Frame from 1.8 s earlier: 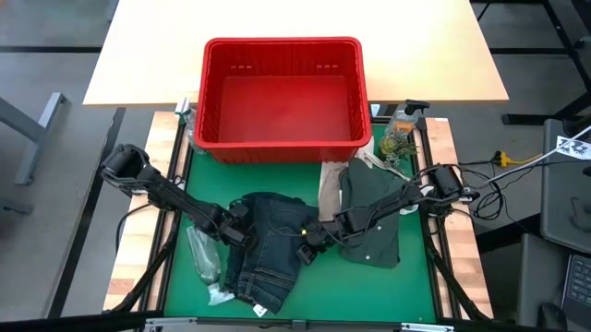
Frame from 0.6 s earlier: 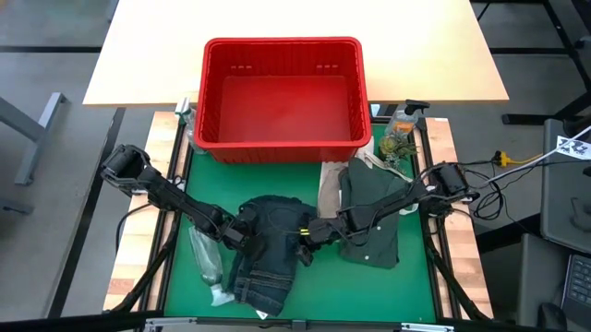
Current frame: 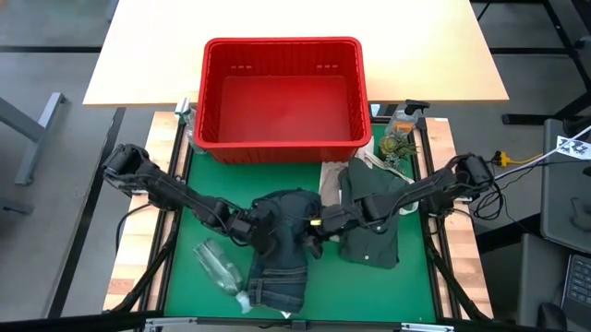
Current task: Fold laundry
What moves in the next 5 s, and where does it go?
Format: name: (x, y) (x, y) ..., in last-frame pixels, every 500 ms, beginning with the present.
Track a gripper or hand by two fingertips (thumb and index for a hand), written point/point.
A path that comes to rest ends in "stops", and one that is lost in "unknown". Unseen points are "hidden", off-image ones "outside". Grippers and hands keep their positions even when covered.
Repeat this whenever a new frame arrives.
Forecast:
folded blue jeans: (284, 249) (297, 231) (300, 214) (314, 206) (331, 204) (353, 210) (367, 212) stops
clear bottle with white cap: (223, 273) (242, 267) stops
left gripper: (274, 241)/(272, 244) (292, 217)/(290, 220) (297, 202)/(295, 206) (307, 196)/(305, 200) (319, 194)/(318, 197) (335, 196)/(334, 200) (346, 198)/(344, 202) (347, 199)/(345, 203) (347, 199)/(345, 203) (340, 195)/(334, 207) (337, 192)/(333, 203)
right gripper: (296, 230)/(297, 234) (310, 216)/(311, 220) (315, 209)/(316, 214) (325, 205)/(326, 210) (339, 205)/(341, 210) (359, 211)/(361, 215) (372, 215)/(374, 220) (375, 219)/(377, 223) (375, 219)/(377, 224) (380, 215)/(384, 227) (364, 214)/(368, 223)

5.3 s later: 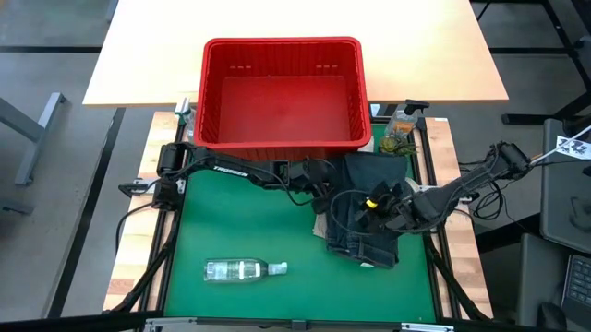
left gripper: (336, 190)/(331, 201) (336, 187)/(331, 197) (337, 185)/(334, 193) (344, 187)/(342, 193) (351, 190)/(349, 196) (353, 189)/(351, 195) (354, 187)/(352, 193) (356, 186)/(354, 191) (361, 180)/(359, 186) (364, 176)/(363, 181) (364, 174)/(363, 180)
right gripper: (355, 213)/(358, 221) (348, 212)/(351, 218) (357, 206)/(359, 211) (370, 200)/(372, 206) (370, 203)/(373, 209) (369, 205)/(371, 211) (367, 207)/(370, 212) (365, 208)/(368, 214) (367, 207)/(370, 212) (369, 204)/(372, 210) (372, 200)/(375, 206)

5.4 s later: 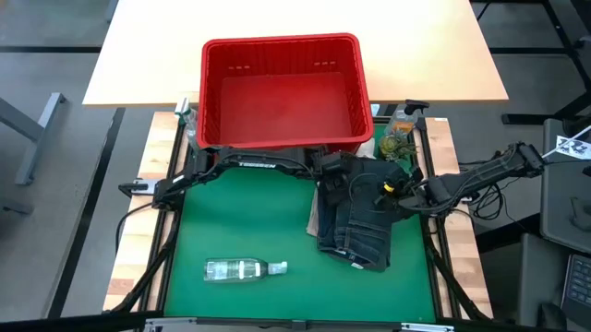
left gripper: (364, 173)/(363, 179) (358, 194)/(356, 200) (369, 239)/(368, 244) (366, 242)/(364, 247) (346, 223)/(344, 228) (311, 207)/(309, 214) (303, 196)/(300, 207) (304, 191)/(301, 208) (306, 190)/(304, 207) stops
right gripper: (374, 197)/(377, 203) (375, 220)/(377, 225) (360, 253)/(359, 258) (358, 253)/(357, 258) (377, 236)/(376, 242) (395, 226)/(393, 237) (400, 221)/(396, 237) (398, 217)/(393, 235) (392, 219)/(388, 237) (386, 222)/(382, 240) (383, 218)/(380, 235)

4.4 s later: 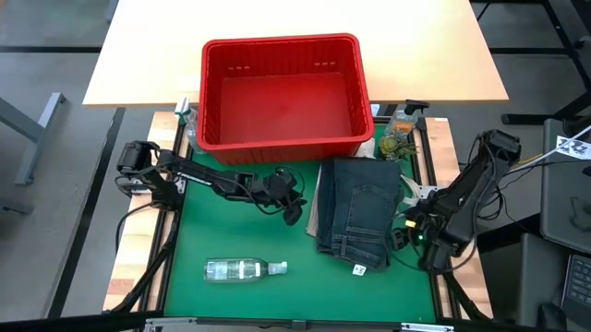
folded blue jeans: (358, 213) (357, 213) (356, 213) (355, 212) (353, 211) (351, 210) (349, 211) (346, 211) (344, 209) (344, 204) (344, 200)
left gripper: (307, 188)/(306, 205) (307, 188)/(306, 205) (320, 199)/(316, 213) (322, 201)/(318, 214) (324, 202)/(319, 215) (324, 203)/(320, 214) (325, 204)/(322, 212) (326, 204)/(324, 209) (324, 201)/(322, 205) (321, 196)/(319, 200) (319, 191)/(317, 196)
right gripper: (387, 223)/(383, 241) (383, 218)/(380, 235) (383, 218)/(380, 235) (380, 216)/(376, 232) (377, 214)/(374, 229) (375, 215)/(371, 228) (372, 218)/(369, 226) (366, 221)/(364, 226) (358, 218)/(356, 223) (362, 212)/(360, 217) (360, 209)/(358, 214)

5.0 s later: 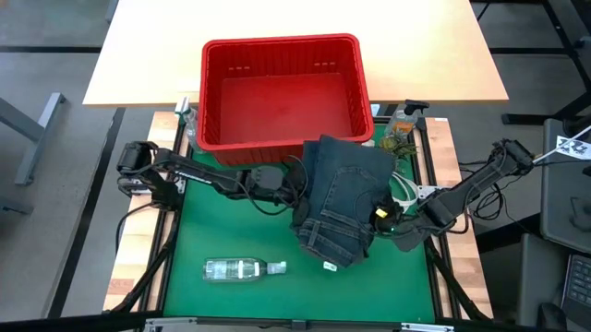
folded blue jeans: (344, 200) (337, 175) (326, 130) (307, 85) (282, 49) (282, 61) (287, 77) (295, 96) (295, 98) stops
left gripper: (319, 191)/(317, 196) (310, 172)/(309, 176) (301, 132)/(301, 136) (285, 91)/(286, 96) (268, 62)/(270, 67) (273, 70)/(274, 74) (279, 83)/(279, 88) (284, 101)/(284, 105) (278, 99)/(275, 108) (266, 95)/(262, 105) (282, 95)/(279, 102)
right gripper: (360, 209)/(358, 214) (356, 188)/(356, 193) (350, 143)/(349, 148) (328, 95)/(327, 100) (304, 60)/(303, 65) (298, 69)/(298, 74) (298, 81)/(299, 86) (302, 96)/(304, 101) (307, 98)/(312, 106) (313, 92)/(319, 101) (302, 97)/(307, 103)
hand on the left: outside outside outside outside outside (244, 315)/(229, 305) (244, 317)/(230, 307) (246, 320)/(233, 310) (239, 320)/(227, 310) (229, 325)/(218, 315) (248, 325)/(235, 316)
hand on the right: outside outside outside outside outside (321, 296)/(340, 289) (327, 299)/(344, 291) (335, 305)/(352, 295) (345, 305)/(360, 296) (355, 308)/(368, 298) (332, 303)/(349, 294)

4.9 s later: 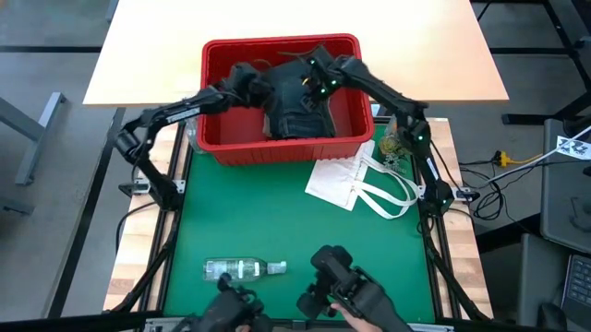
clear bottle with white cap: (244, 269) (244, 269) (244, 269) (244, 262) stops
left gripper: (283, 95)/(279, 102) (282, 94)/(278, 100) (281, 92)/(277, 98) (283, 95)/(280, 101) (283, 94)/(280, 100) (285, 93)/(282, 99) (292, 108)/(290, 113) (281, 119)/(279, 124) (248, 121)/(247, 126) (215, 123)/(214, 128) (195, 125)/(195, 129)
right gripper: (302, 98)/(307, 104) (301, 95)/(306, 100) (299, 92)/(304, 97) (297, 95)/(301, 100) (297, 95)/(302, 100) (304, 95)/(308, 99) (303, 106)/(308, 111) (313, 113)/(317, 118) (348, 109)/(351, 115) (384, 105)/(385, 112) (405, 102)/(405, 110)
hand on the left: (248, 326)/(235, 317) (248, 320)/(235, 310) (248, 313)/(235, 302) (251, 300)/(237, 290) (253, 296)/(238, 286) (258, 313)/(244, 302) (264, 325)/(251, 316) (264, 326)/(252, 317) outside outside outside
hand on the right: (332, 305)/(349, 296) (332, 296)/(349, 288) (332, 287)/(348, 279) (331, 281)/(346, 272) (333, 279)/(347, 271) (338, 289)/(354, 281) (342, 302)/(357, 293) (344, 306)/(358, 297) outside outside outside

